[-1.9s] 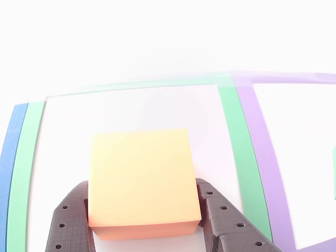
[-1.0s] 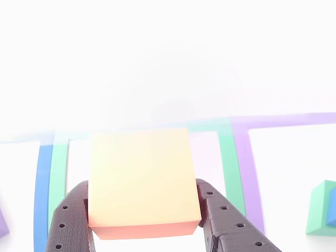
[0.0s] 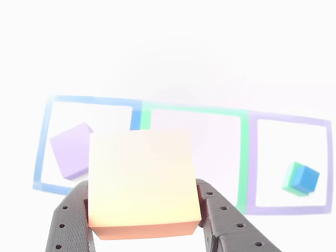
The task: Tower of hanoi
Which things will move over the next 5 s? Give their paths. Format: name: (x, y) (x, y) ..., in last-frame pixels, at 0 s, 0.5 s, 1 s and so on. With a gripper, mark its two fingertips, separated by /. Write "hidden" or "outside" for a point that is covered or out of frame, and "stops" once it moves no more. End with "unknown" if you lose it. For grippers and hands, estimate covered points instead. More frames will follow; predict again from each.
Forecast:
orange block: (144, 184) (144, 184) (144, 184) (144, 184) (144, 184) (144, 184) (141, 189) (141, 191) (99, 206) (51, 141) (8, 142)
green block: (298, 179) (328, 212) hidden hidden hidden hidden hidden hidden hidden (290, 161) (215, 100)
small blue cube: (305, 180) (332, 213) hidden hidden hidden hidden hidden hidden hidden (295, 161) (216, 98)
robot gripper: (86, 182)/(198, 180) (86, 182)/(198, 180) (86, 182)/(198, 180) (86, 182)/(198, 180) (86, 182)/(198, 180) (86, 182)/(198, 180) (82, 183)/(194, 180) (53, 186)/(193, 180) (87, 182)/(193, 180) (157, 183)/(193, 180) (157, 183)/(193, 180)

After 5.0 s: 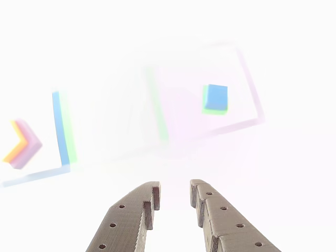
orange block: (8, 142) hidden hidden hidden hidden hidden hidden hidden hidden (1, 189) (1, 194)
green block: (215, 100) (176, 103) (151, 154) (138, 190) (137, 203) (144, 203) (151, 202) (165, 207) (190, 182) (228, 147) (275, 177)
small blue cube: (216, 98) (175, 100) (149, 149) (133, 183) (134, 193) (146, 188) (158, 184) (164, 183) stops
robot gripper: (157, 183)/(193, 180) (96, 181)/(193, 180) (49, 186)/(193, 180) (48, 186)/(193, 180) (67, 185)/(193, 180) (98, 182)/(193, 180) (125, 180)/(194, 180) (132, 181)/(195, 180) stops

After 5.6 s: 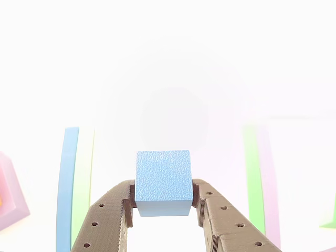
green block: (331, 213) hidden hidden hidden hidden (228, 151) (160, 103) (125, 122) (120, 163) (116, 191) (117, 206)
small blue cube: (164, 183) (164, 183) (164, 183) (163, 185) (137, 185) (92, 183) (63, 149) (29, 186) (13, 215) hidden hidden
robot gripper: (132, 181)/(195, 180) (132, 181)/(195, 180) (132, 181)/(195, 180) (98, 182)/(194, 180) (103, 183)/(194, 180) (150, 182)/(193, 180) (142, 183)/(193, 180) (79, 183)/(193, 180) (47, 187)/(193, 180) (40, 188)/(193, 180) (45, 187)/(193, 180)

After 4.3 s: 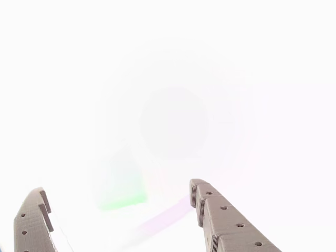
orange block: hidden hidden hidden hidden hidden hidden (3, 175) (46, 137) (116, 125) (148, 177) (152, 219)
green block: (120, 183) (111, 203) (125, 209) (143, 212) (155, 210) (154, 207) stops
small blue cube: hidden hidden hidden hidden hidden (22, 250) (73, 195) (159, 142) (231, 163) (272, 224) hidden
robot gripper: (40, 188)/(193, 180) (40, 188)/(193, 180) (53, 186)/(193, 180) (80, 183)/(193, 180) (109, 181)/(193, 180) stops

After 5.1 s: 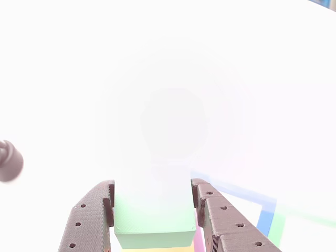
orange block: (153, 227) (154, 235) (153, 227) (150, 228) (129, 242) (71, 169) (45, 122) hidden hidden hidden hidden
green block: (154, 207) (154, 207) (154, 207) (150, 206) (124, 237) (65, 167) (38, 119) hidden hidden hidden hidden
small blue cube: hidden hidden hidden hidden hidden hidden (149, 135) (116, 153) (112, 186) (112, 207) (109, 198)
robot gripper: (112, 181)/(194, 180) (112, 181)/(194, 180) (112, 181)/(194, 180) (65, 185)/(193, 180) (65, 185)/(193, 180) (145, 182)/(193, 180) (139, 183)/(193, 180) (90, 183)/(193, 180) (63, 184)/(193, 180) (43, 187)/(193, 180) (39, 188)/(193, 180)

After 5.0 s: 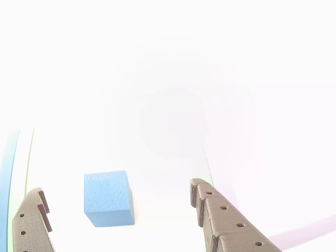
orange block: hidden hidden hidden hidden (9, 197) (60, 167) (122, 146) (145, 188) (154, 220) (160, 234) (165, 242)
green block: hidden hidden hidden hidden (2, 193) (54, 164) (119, 143) (144, 185) (153, 217) (158, 230) (164, 236)
small blue cube: (109, 198) (131, 200) (165, 204) stops
robot gripper: (39, 188)/(193, 180) (56, 186)/(193, 180) (106, 181)/(194, 180) (133, 181)/(194, 180) stops

